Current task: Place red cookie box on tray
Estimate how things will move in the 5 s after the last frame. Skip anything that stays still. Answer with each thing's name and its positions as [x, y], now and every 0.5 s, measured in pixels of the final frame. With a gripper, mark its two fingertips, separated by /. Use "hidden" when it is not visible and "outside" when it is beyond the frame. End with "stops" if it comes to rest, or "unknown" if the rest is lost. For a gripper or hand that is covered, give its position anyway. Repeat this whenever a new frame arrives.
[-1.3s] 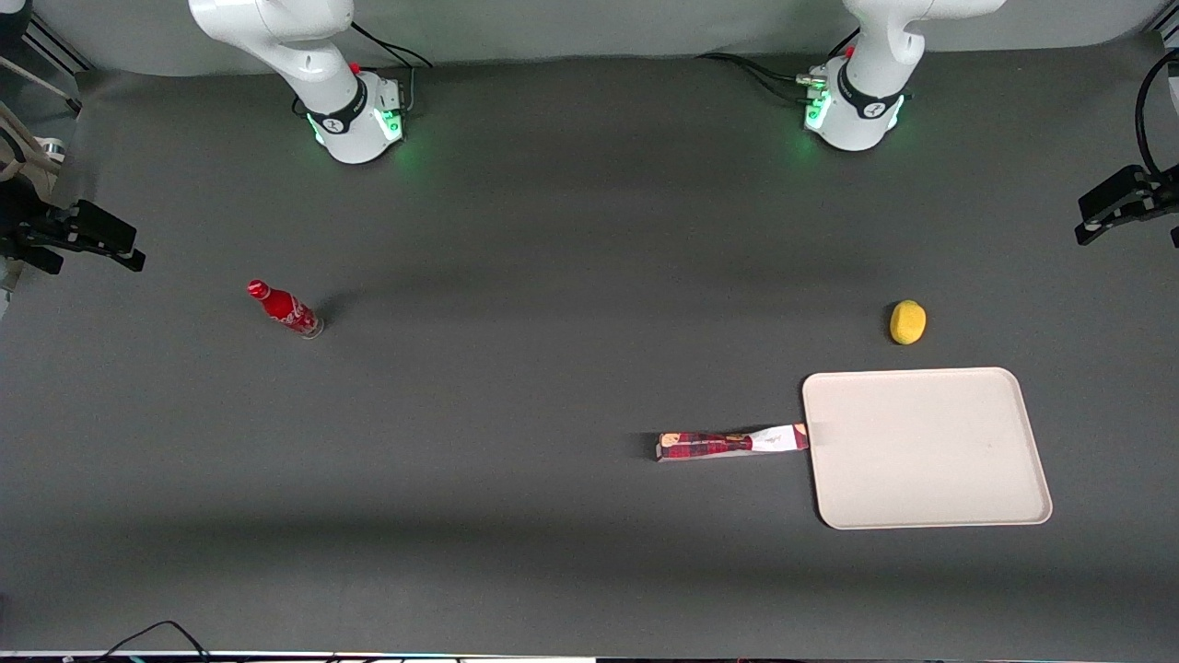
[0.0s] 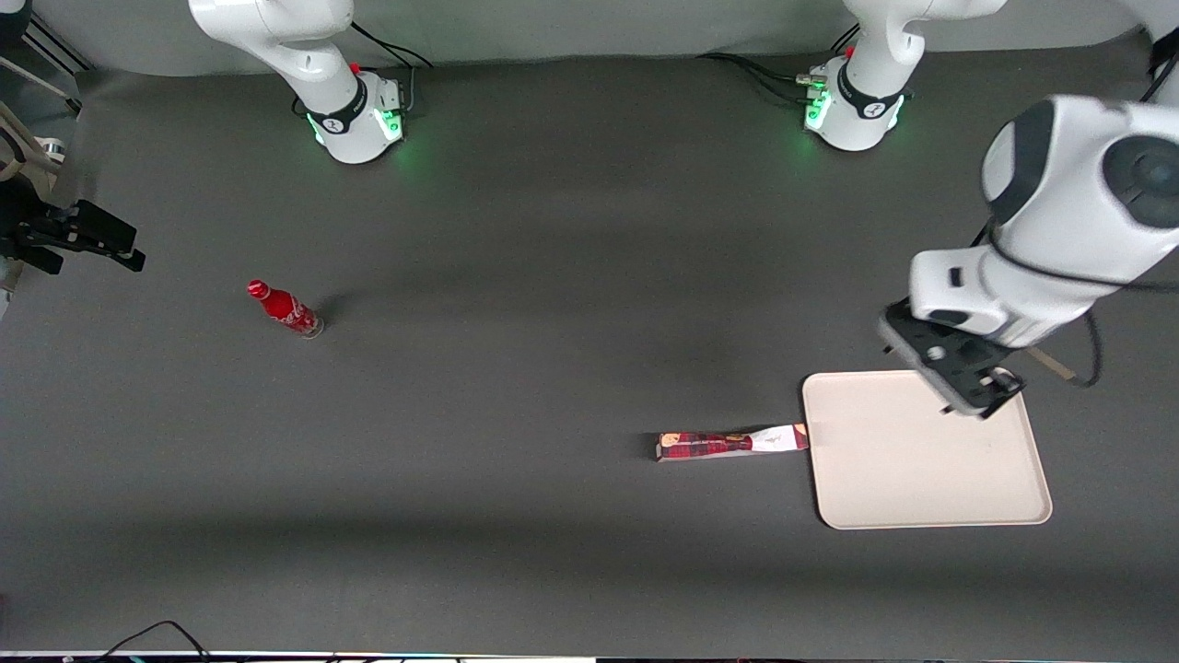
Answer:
red cookie box: [733, 444] [733, 444] [733, 444] [733, 444] [733, 445] [735, 452] [772, 463] [926, 478] [1052, 463] [1063, 448] [1038, 446]
gripper: [891, 352]/[944, 407] [788, 387]/[815, 444] [743, 405]/[763, 458] [722, 423]/[739, 474] [719, 430]/[732, 467] [722, 447]/[724, 452] [741, 466]/[743, 470] [906, 494]/[911, 497] [1056, 467]/[1062, 469] [1057, 455]/[1062, 455] [1027, 450]/[1031, 450]

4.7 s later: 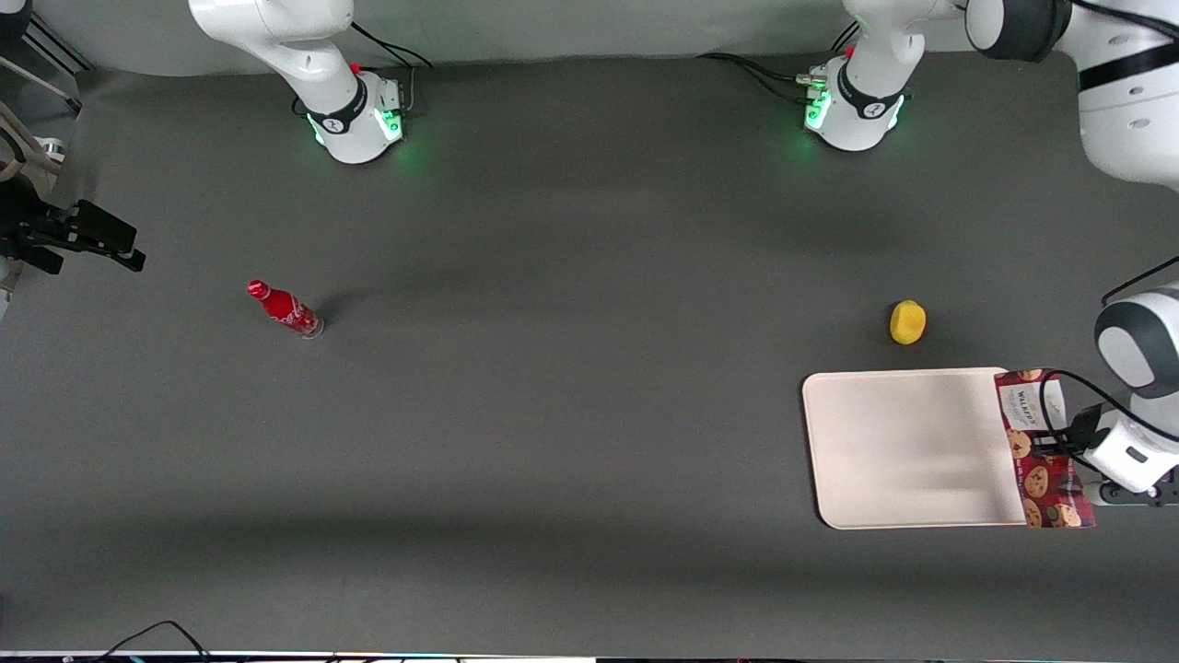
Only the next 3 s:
gripper: [1033, 452]/[1038, 452] [1025, 448]/[1029, 448] [1024, 453]/[1028, 453] [1015, 457]/[1051, 455] [1030, 429]/[1090, 424] [993, 341]/[1065, 335] [1041, 265]/[1126, 263]

